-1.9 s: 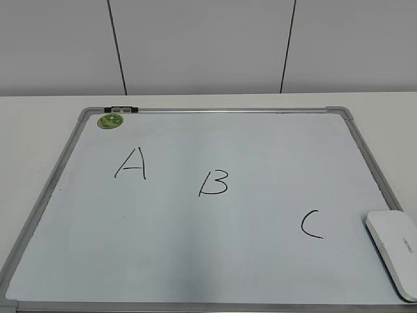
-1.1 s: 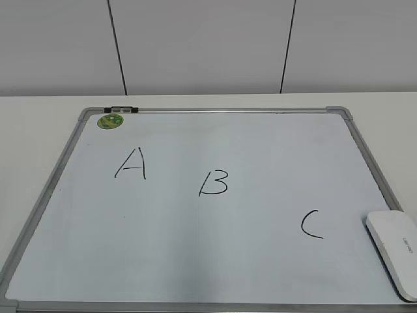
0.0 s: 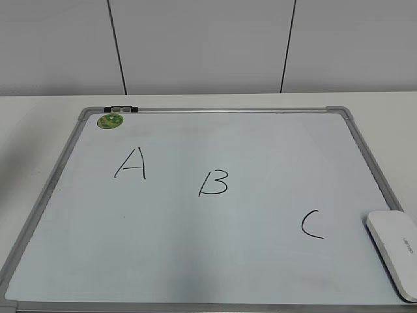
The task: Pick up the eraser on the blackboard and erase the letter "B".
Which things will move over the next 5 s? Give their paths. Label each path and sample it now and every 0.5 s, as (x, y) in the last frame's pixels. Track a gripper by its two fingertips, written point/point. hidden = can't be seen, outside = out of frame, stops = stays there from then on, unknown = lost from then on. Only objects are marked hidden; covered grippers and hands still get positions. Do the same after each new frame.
robot's left gripper: outside outside/(17, 122) (37, 144)/(52, 144) (59, 167)/(72, 167) (62, 173)/(75, 172) (69, 172)/(70, 172) stops
robot's right gripper: outside outside outside outside outside outside outside outside (404, 243)/outside (386, 242)/outside (383, 251)/outside

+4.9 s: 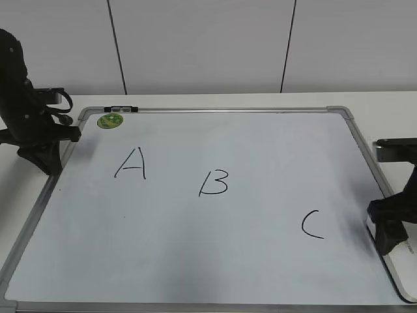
white eraser: (400, 254) (400, 254) (400, 254) (394, 240) (358, 191) (288, 160) (252, 177) (234, 181) (210, 190) (183, 206) (243, 149)
robot's right gripper: (385, 252)/outside (378, 248)/outside (383, 251)/outside (383, 250)/outside (335, 185)/(369, 181) (260, 157)/(288, 151) (233, 172)/(259, 166) (222, 175)/(248, 168) (186, 192)/(213, 183) (153, 207)/(182, 198) (213, 137)/(241, 128)

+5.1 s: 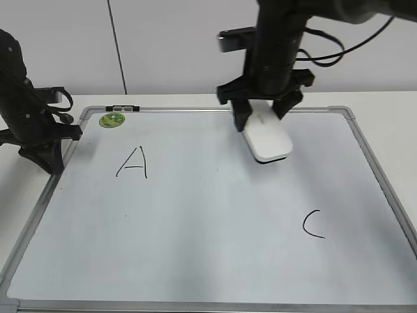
white eraser: (263, 131) (365, 117) (369, 129) (369, 142) (368, 149) (366, 154) (365, 158) (363, 163) stops
robot's left gripper: (72, 172)/(76, 171) (73, 172)/(77, 171) (73, 171)/(77, 171) (73, 171)/(77, 171) (73, 171)/(77, 171) (73, 171)/(77, 171) (73, 171)/(77, 171) (73, 171)/(77, 171) (64, 158)/(85, 157) (33, 123)/(70, 124) outside/(22, 132)
robot's right gripper: (241, 127)/(269, 120) (344, 114)/(377, 111) (350, 134)/(381, 133) (349, 139)/(379, 138) (348, 142)/(378, 141) (348, 142)/(378, 141) (344, 154)/(374, 154) (341, 162)/(373, 161) (345, 146)/(384, 145) (364, 123)/(401, 122) (381, 170)/outside

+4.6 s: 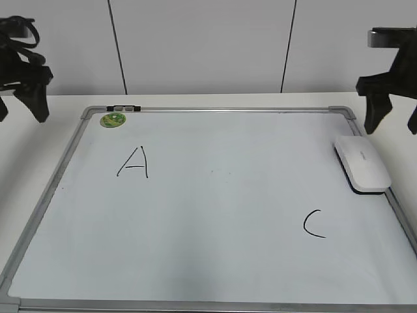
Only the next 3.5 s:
robot's left gripper: (23, 114)/(62, 116) outside/(5, 142) outside outside stops
robot's right gripper: (371, 133)/(409, 132) (387, 176)/outside outside outside outside stops

